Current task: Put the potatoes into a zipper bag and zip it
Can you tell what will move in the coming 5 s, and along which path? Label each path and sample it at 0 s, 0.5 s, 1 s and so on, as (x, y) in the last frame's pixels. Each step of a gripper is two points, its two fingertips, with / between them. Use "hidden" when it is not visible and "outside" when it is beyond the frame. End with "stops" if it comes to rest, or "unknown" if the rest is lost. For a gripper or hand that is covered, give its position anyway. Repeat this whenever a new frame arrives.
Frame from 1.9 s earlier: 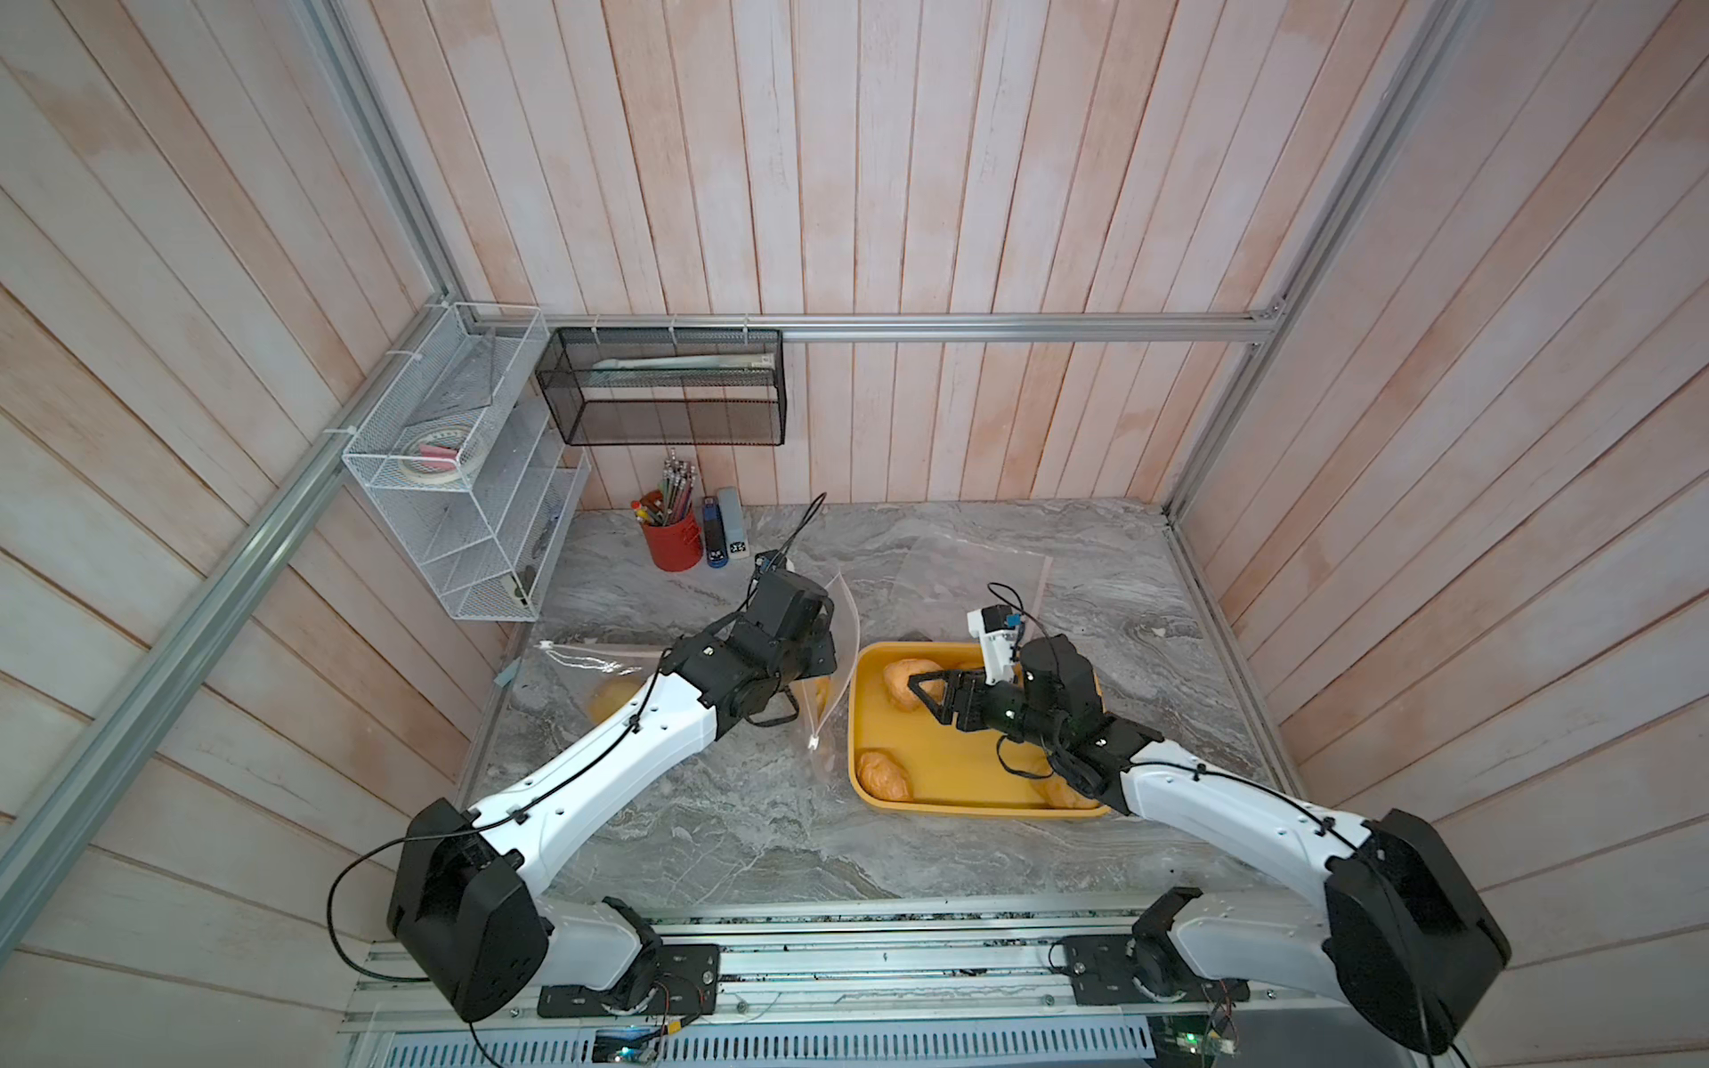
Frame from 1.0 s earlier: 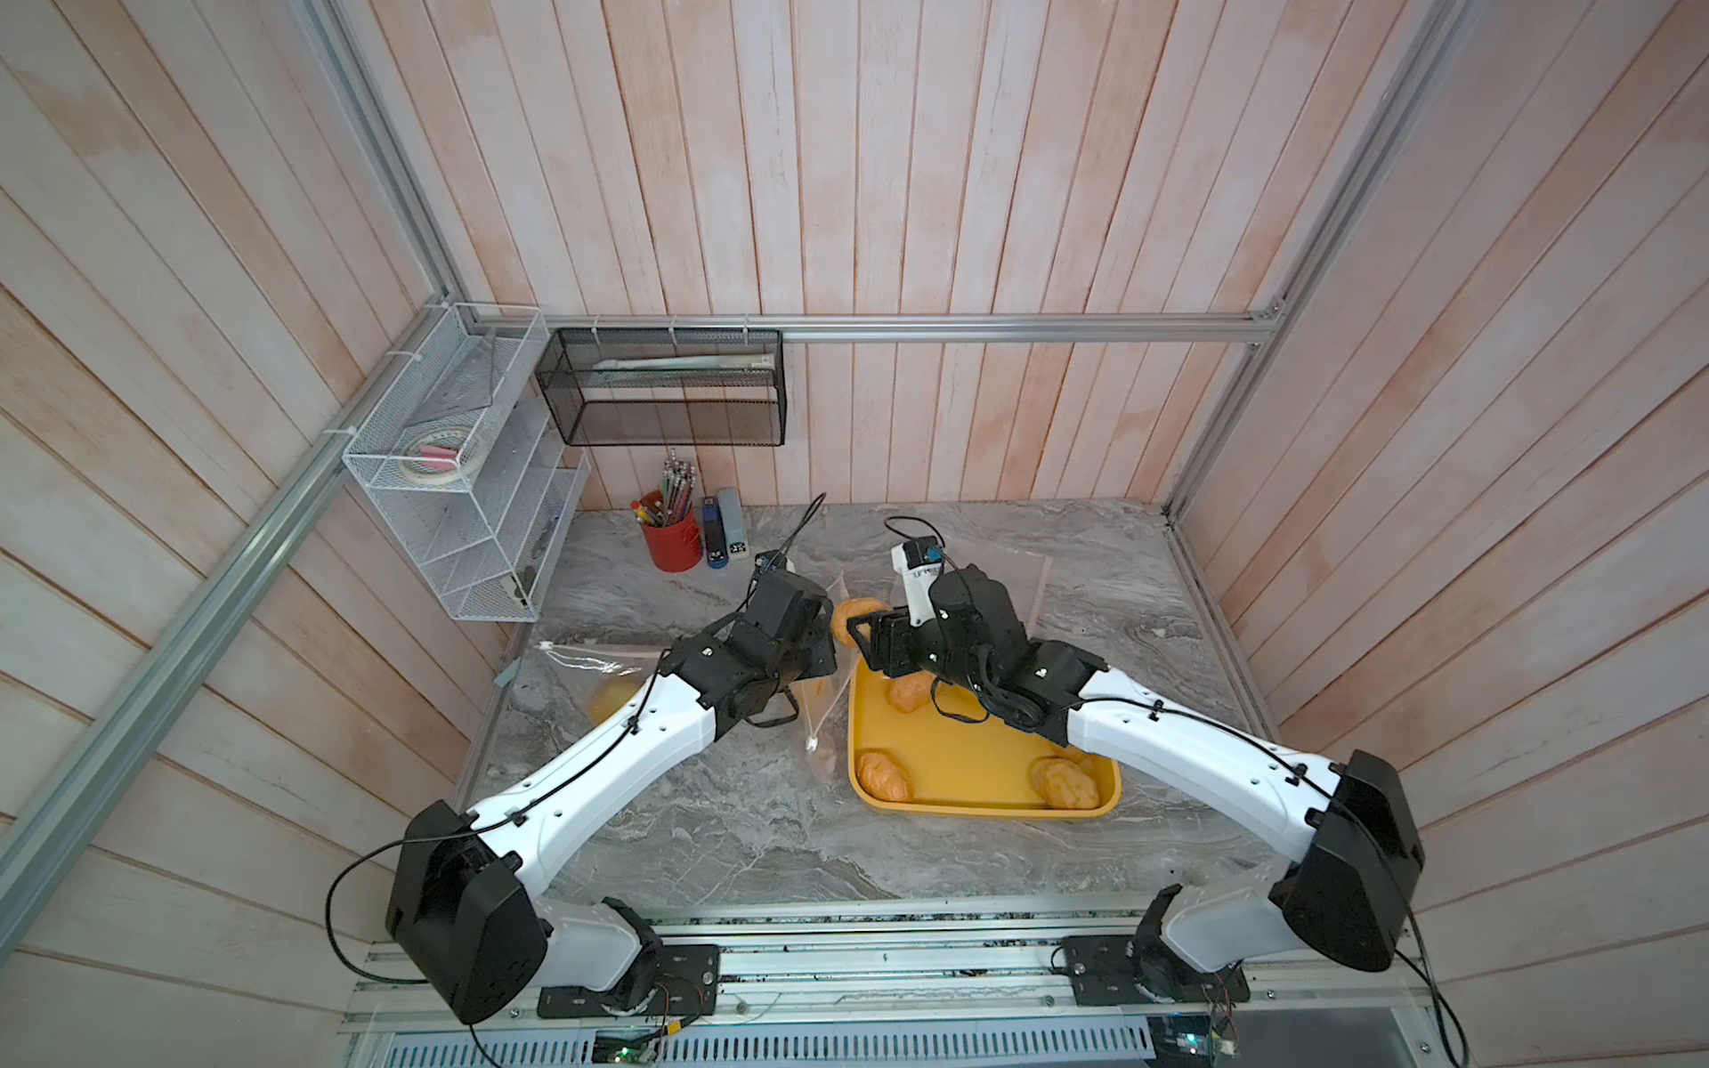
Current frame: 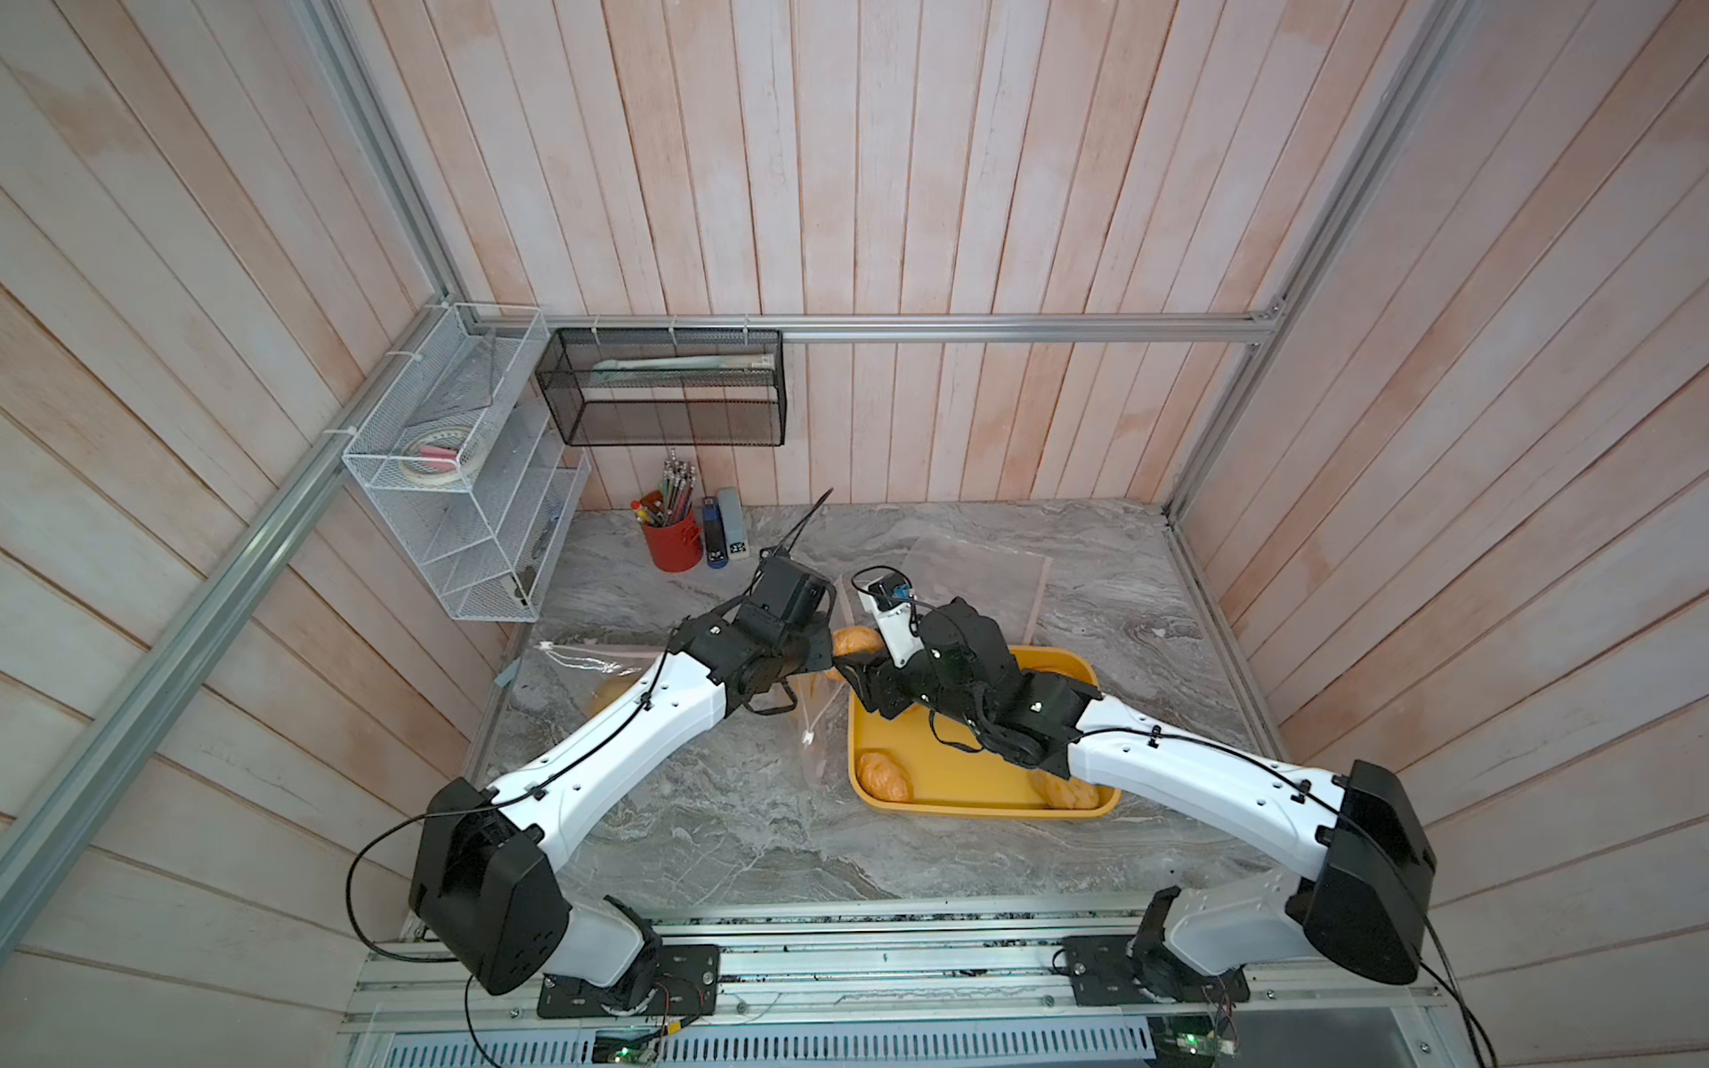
orange-brown potato: (860, 646) (829, 673) (814, 682) (809, 684) (806, 684) (806, 684) (806, 684) (806, 684) (808, 681) stops
orange-brown potato: hidden hidden hidden (913, 686) (913, 686) (915, 682) (916, 676) (910, 676) (906, 671) (908, 660) (911, 649)
robot's right gripper: (836, 662)/(871, 638) (811, 671)/(845, 640) (807, 683)/(852, 639) (856, 658)/(909, 620) (944, 658)/(989, 657) (915, 691)/(958, 698) (896, 675)/(935, 683) (900, 665)/(936, 673) (900, 666)/(917, 670) (915, 655)/(931, 658) (917, 648)/(934, 645)

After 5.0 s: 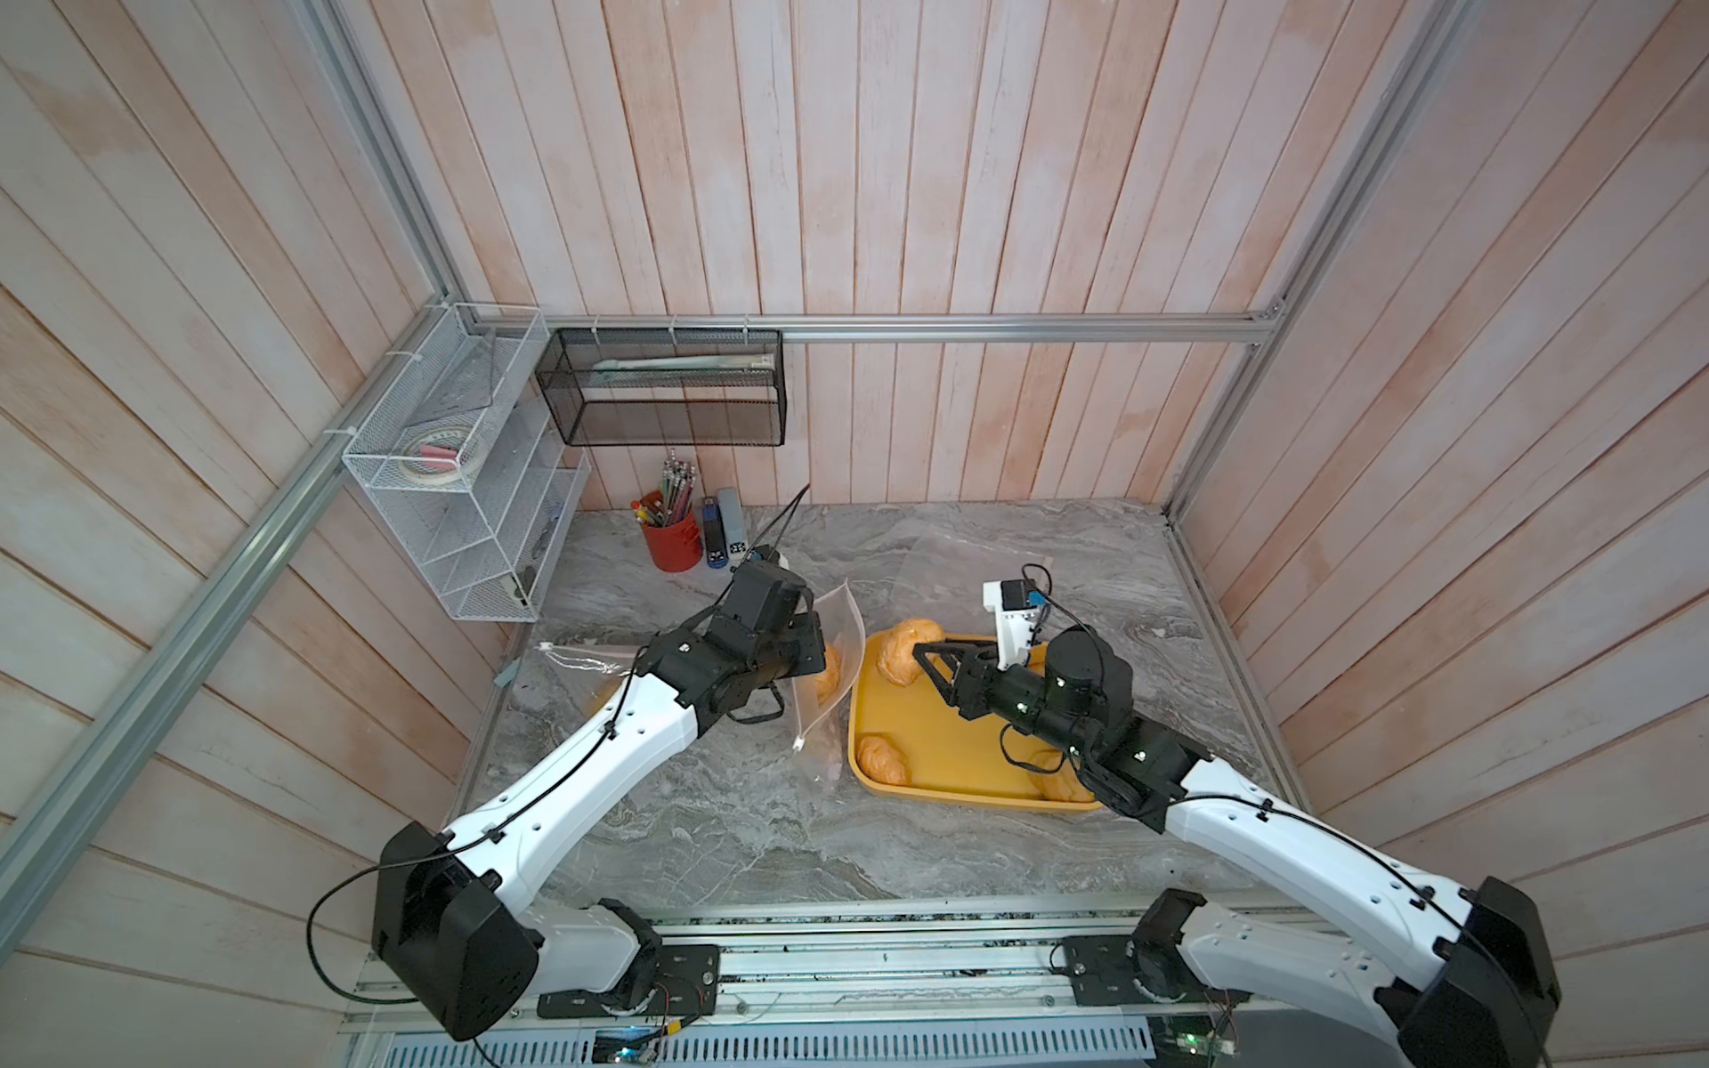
orange-brown potato: (815, 670) (815, 673) (811, 684) (806, 689) (804, 689) (802, 689) (798, 686) (784, 698) (758, 728) (762, 739) (774, 745)
orange-brown potato: (911, 649) (861, 632) (852, 671) (842, 704) (833, 705) (830, 698) (830, 688) (815, 685) (783, 695) stops
robot's right gripper: (917, 648)/(934, 645) (859, 626)/(878, 620) (849, 662)/(869, 655) (838, 709)/(856, 695) (827, 718)/(863, 691) (844, 693)/(884, 666) (870, 692)/(884, 686) (916, 640)/(917, 640) (879, 665)/(904, 656) (922, 689)/(962, 681) (889, 751)/(930, 738)

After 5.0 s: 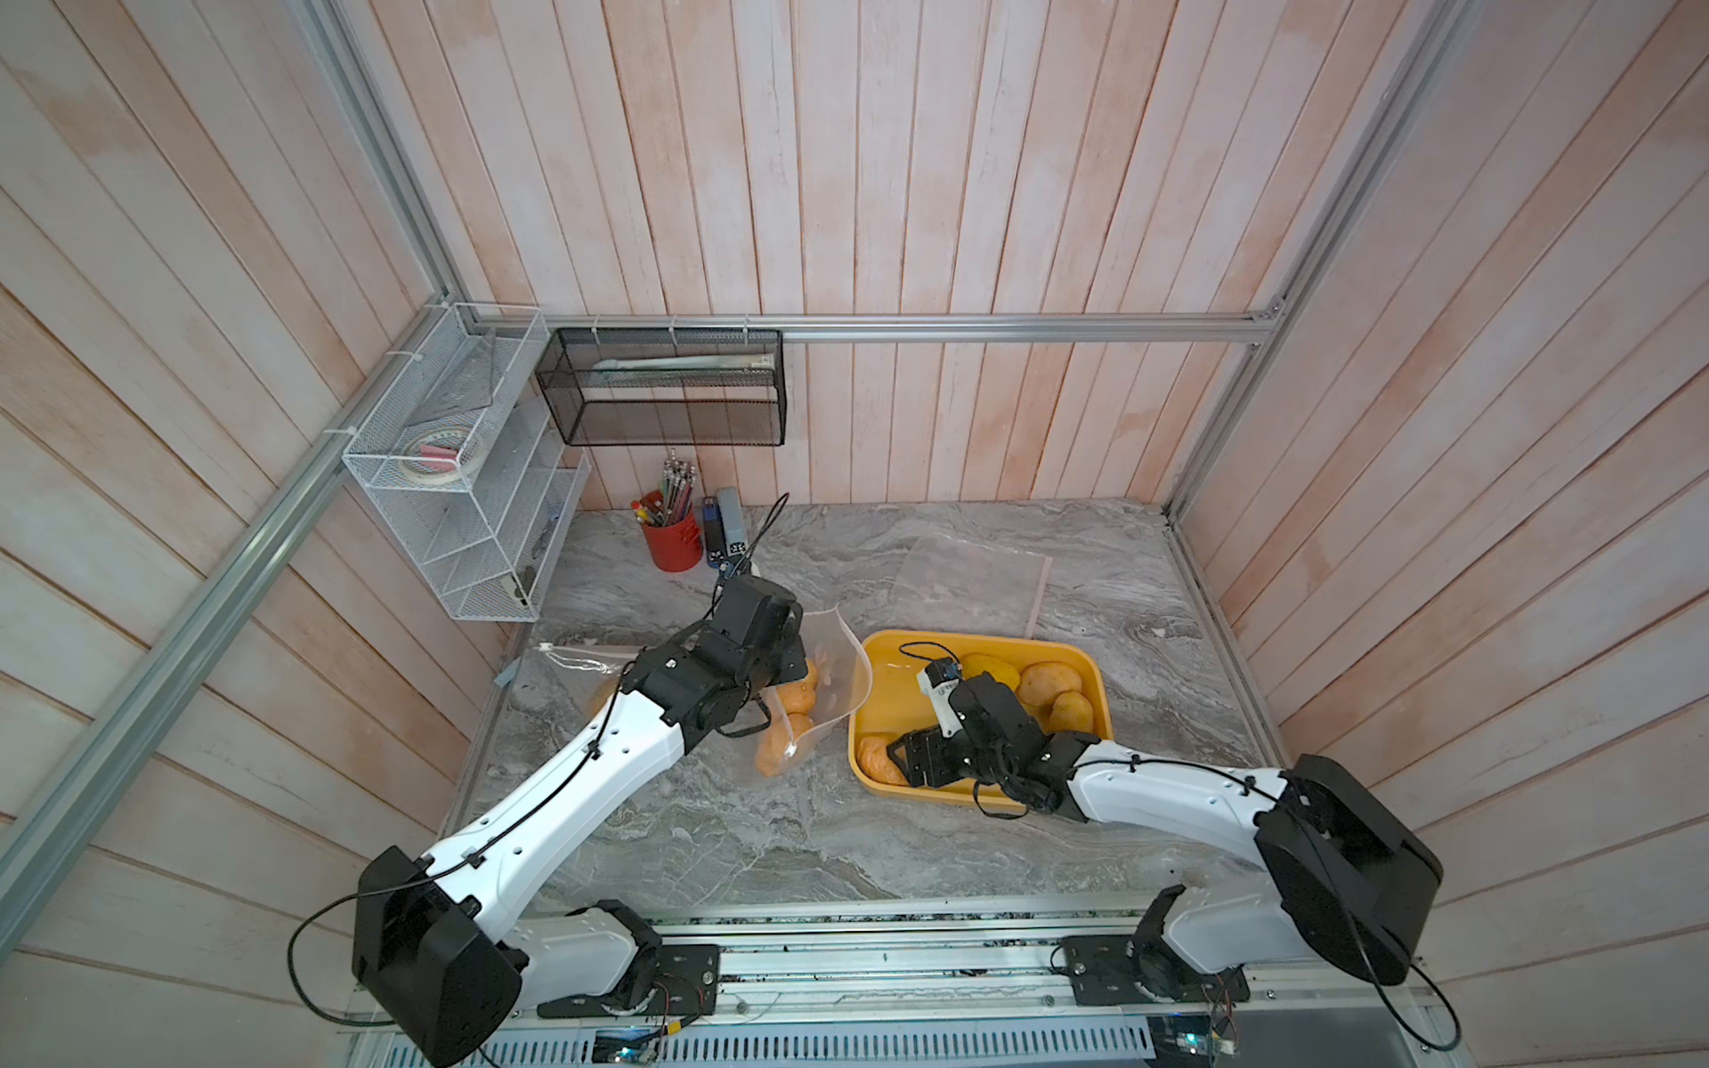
orange-brown potato: (774, 745) (772, 745) (780, 748) (774, 744) (775, 742) (779, 743) (786, 744) (780, 741) (797, 737) (827, 737) (829, 731)
orange-brown potato: (881, 758) (887, 758) (894, 753) (897, 702) (870, 664) (830, 670) (829, 681) (833, 679) (828, 669) (817, 661) (810, 662)
robot's right gripper: (889, 751)/(930, 738) (866, 757)/(912, 740) (872, 750)/(899, 740) (893, 697)/(920, 688) (844, 654)/(873, 641) (814, 663)/(844, 651) (825, 653)/(872, 634) (856, 681)/(890, 669) (853, 637)/(854, 637) (825, 630)/(832, 628) (855, 707)/(903, 662)

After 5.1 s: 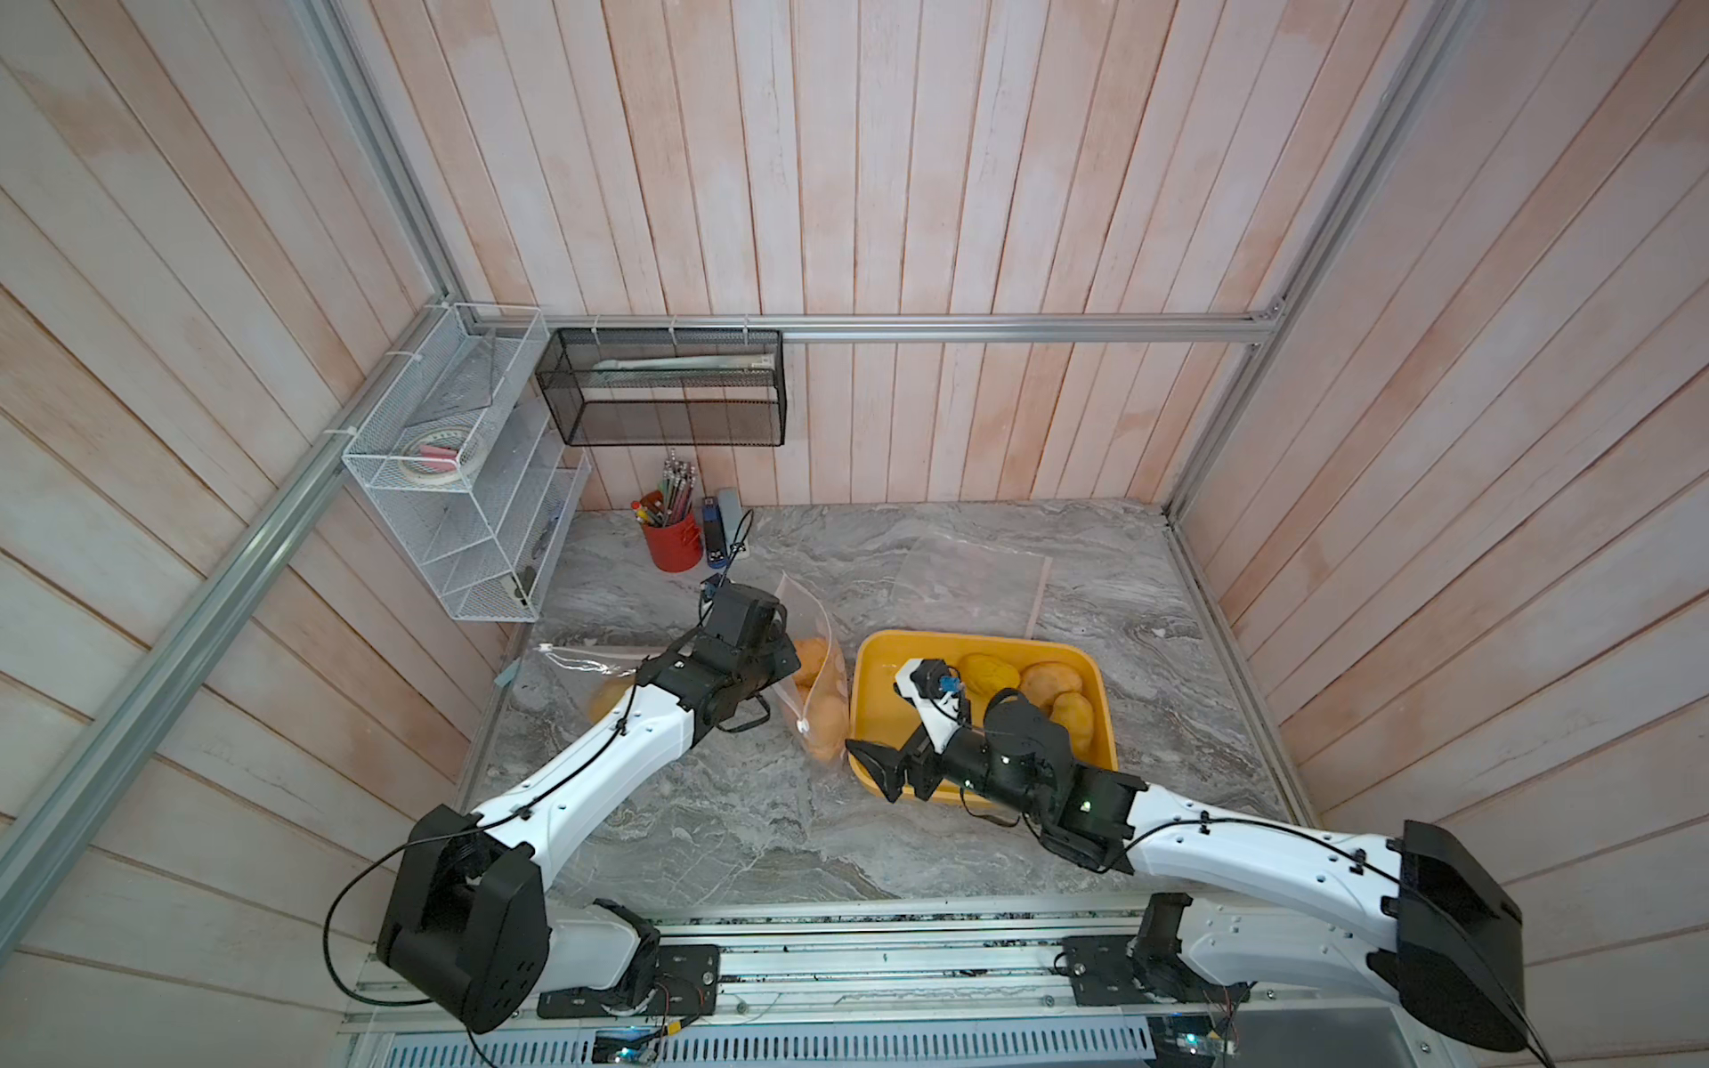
robot's left gripper: (778, 650)/(778, 650) (779, 648)/(780, 648) (779, 648)/(780, 648) (779, 648)/(780, 648) (780, 648)/(780, 648) (780, 648)/(780, 648) (780, 648)/(780, 647) (768, 657)/(790, 645) (775, 655)/(806, 638) (810, 689)/(838, 675) (805, 692)/(833, 678)
robot's right gripper: (848, 741)/(893, 689) (817, 748)/(846, 712) (804, 741)/(836, 703) (791, 743)/(823, 703) (805, 719)/(817, 705) (813, 728)/(829, 711) (816, 723)/(827, 710) (821, 717)/(822, 716) (824, 712)/(825, 710) stops

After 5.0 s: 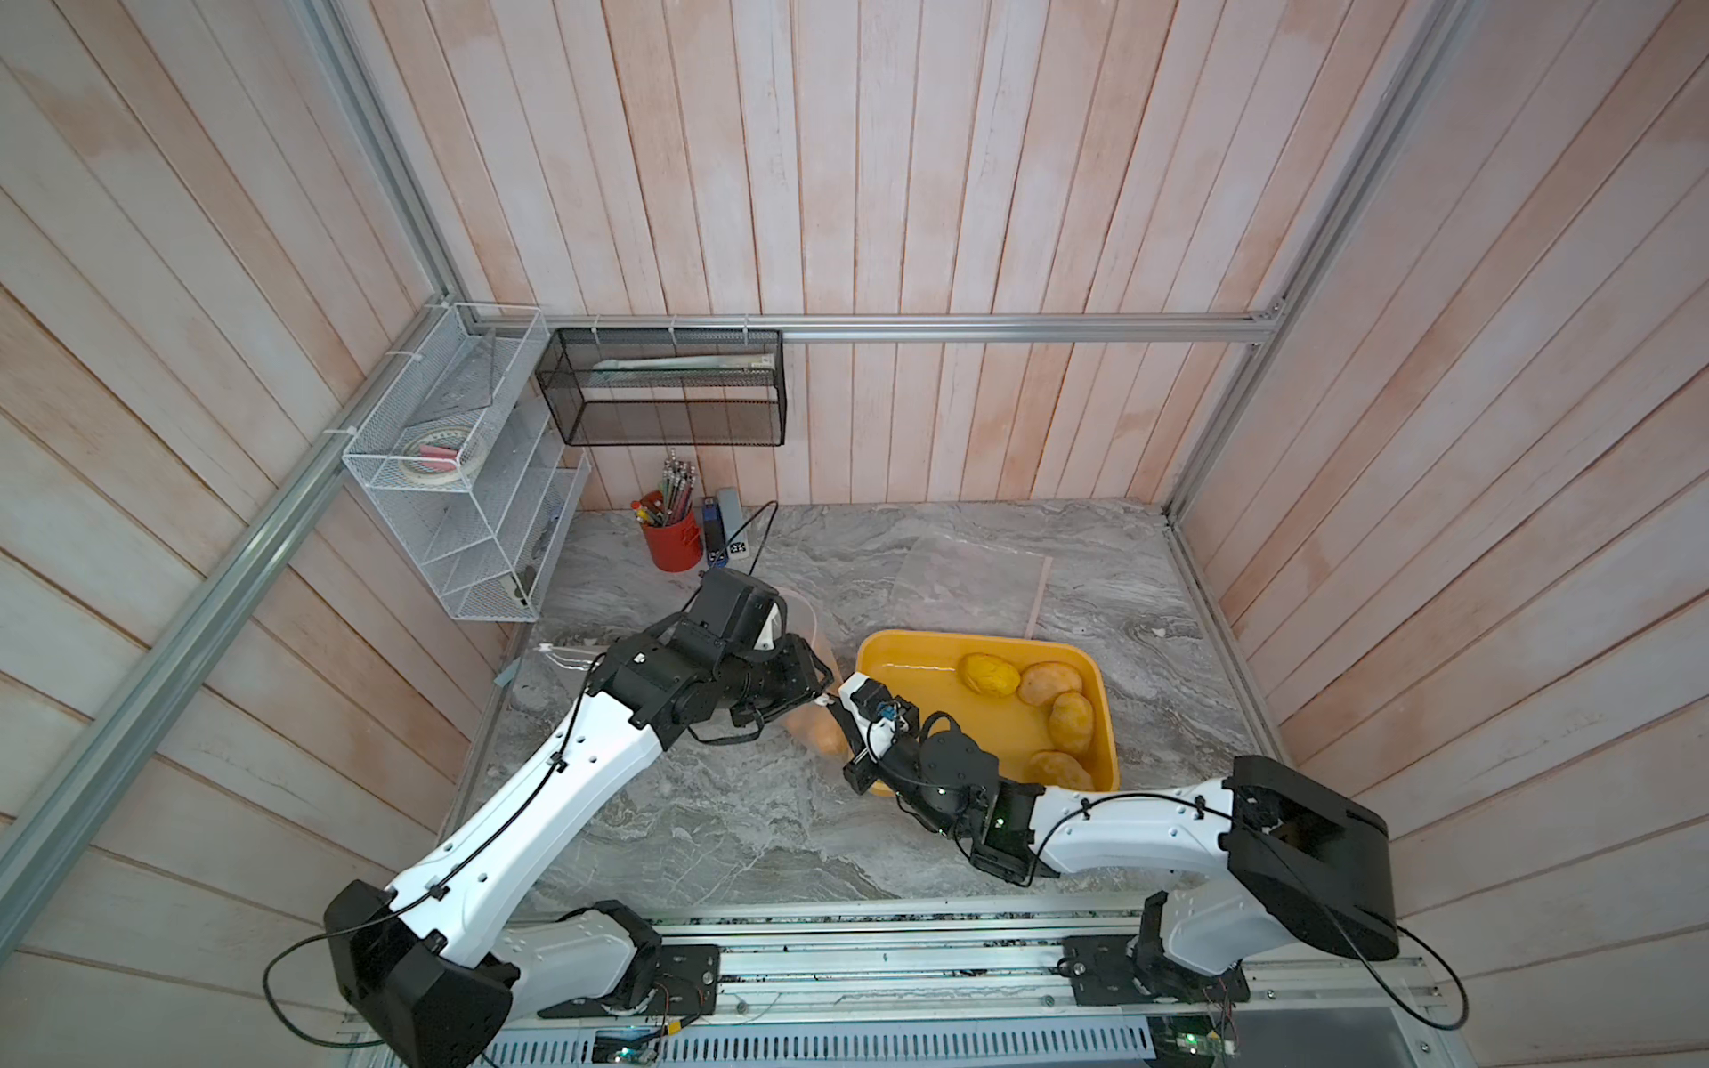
orange-brown potato: (828, 729) (828, 729) (828, 729) (828, 730) (823, 728) (793, 705) stops
orange-brown potato: (806, 710) (806, 710) (806, 710) (807, 711) (804, 706) (782, 681) stops
orange-brown potato: (812, 665) (812, 665) (812, 665) (812, 665) (807, 664) (787, 652) (782, 654) stops
robot's left gripper: (805, 692)/(833, 678) (812, 699)/(840, 685) (825, 696)/(838, 690) (825, 691)/(831, 688) (819, 690)/(824, 688) (772, 659)/(778, 656) stops
robot's right gripper: (825, 700)/(826, 698) (824, 695)/(825, 694) (825, 698)/(826, 697) (827, 699)/(828, 699) (827, 704)/(828, 703) (834, 716)/(838, 711) (769, 695)/(802, 661) (779, 672)/(789, 662) (784, 671)/(785, 670) (785, 672)/(786, 671) (780, 677)/(795, 661)

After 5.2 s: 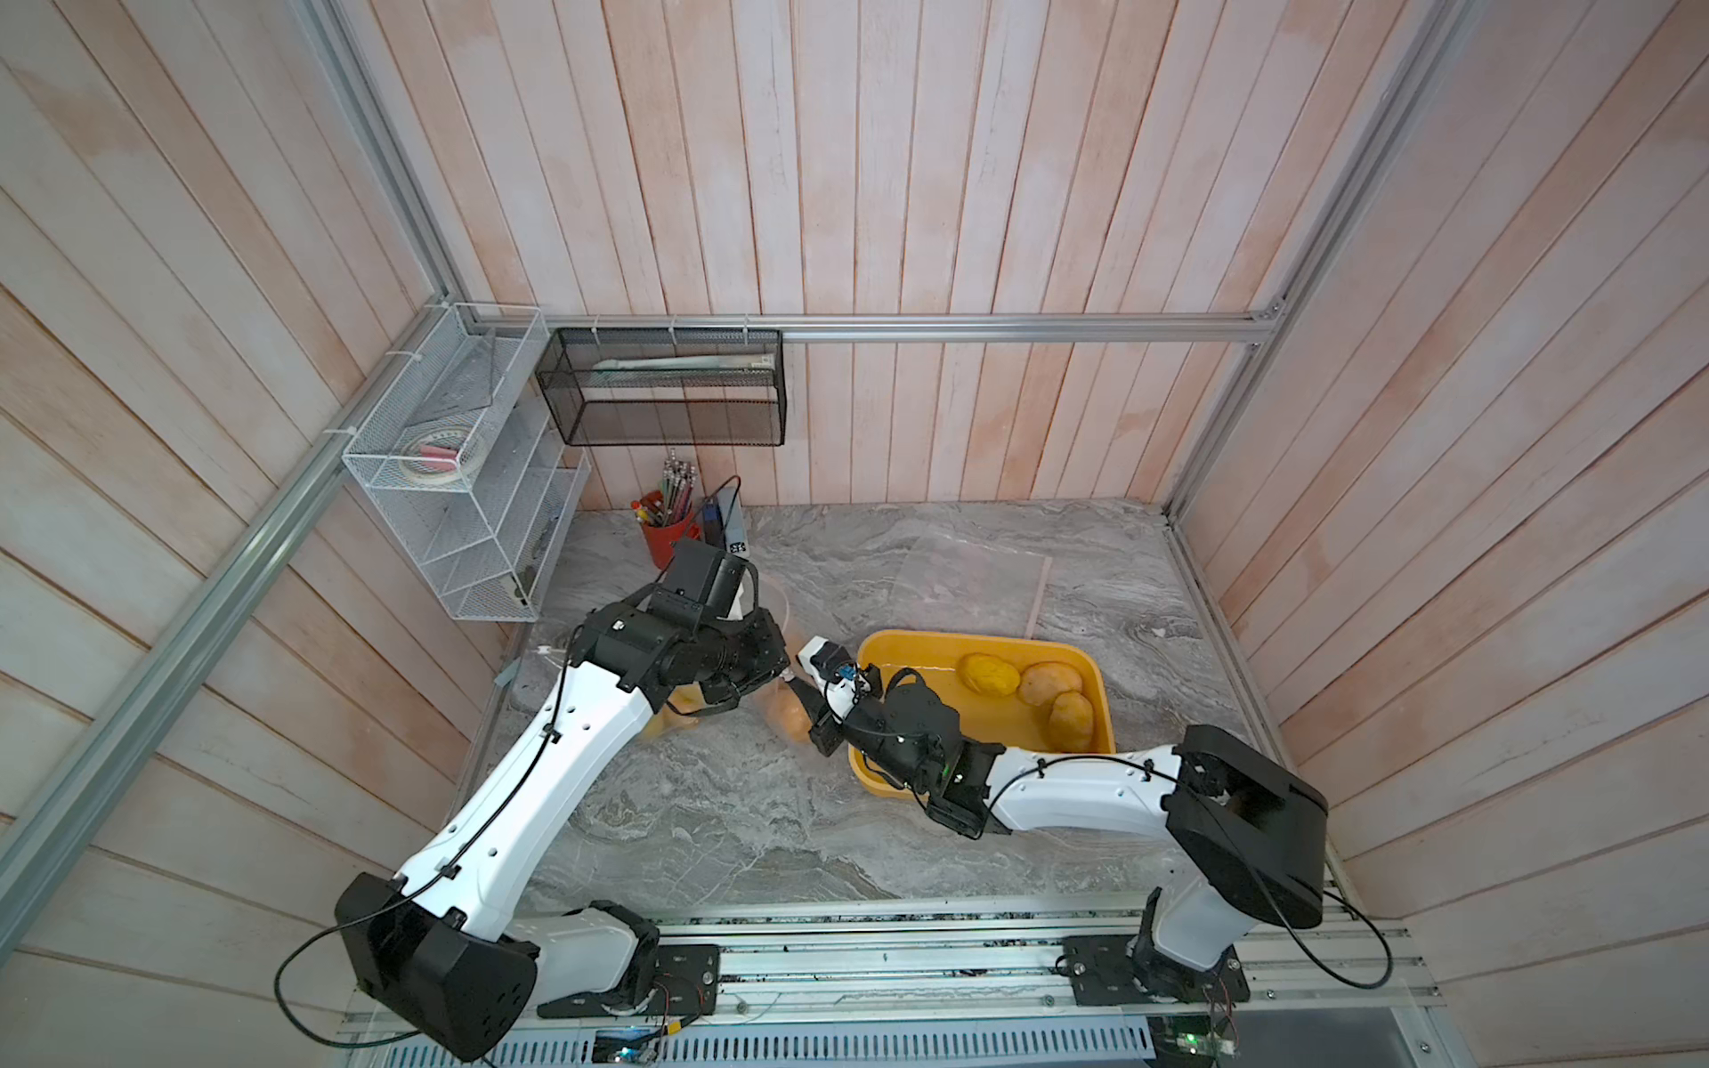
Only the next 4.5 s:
orange-brown potato: (796, 716) (806, 727) (815, 734) (815, 720) (815, 705) (813, 679) (810, 644) (809, 630) stops
orange-brown potato: (780, 692) (783, 705) (784, 716) (780, 717) (776, 718) (774, 697) (774, 663) (774, 649) stops
orange-brown potato: (774, 662) (770, 680) (765, 693) (756, 688) (748, 683) (743, 665) (741, 638) stops
clear zipper bag: (780, 673) (783, 688) (784, 698) (778, 690) (772, 681) (768, 662) (767, 635) stops
robot's left gripper: (783, 665)/(788, 662) (786, 672)/(791, 669) (767, 664)/(772, 661) (716, 640)/(721, 637) (684, 626)/(689, 622) (667, 581)/(671, 577) (650, 582)/(673, 556) (631, 586)/(678, 536) (695, 589)/(749, 551) (701, 599)/(756, 564)
robot's right gripper: (782, 673)/(794, 661) (794, 686)/(795, 685) (811, 708)/(812, 707) (854, 730)/(855, 728) (847, 707)/(848, 706) (838, 607)/(838, 607) (839, 596)/(867, 585) (1055, 467)/(1110, 477) (1059, 546)/(1104, 567) (1026, 568)/(1059, 591)

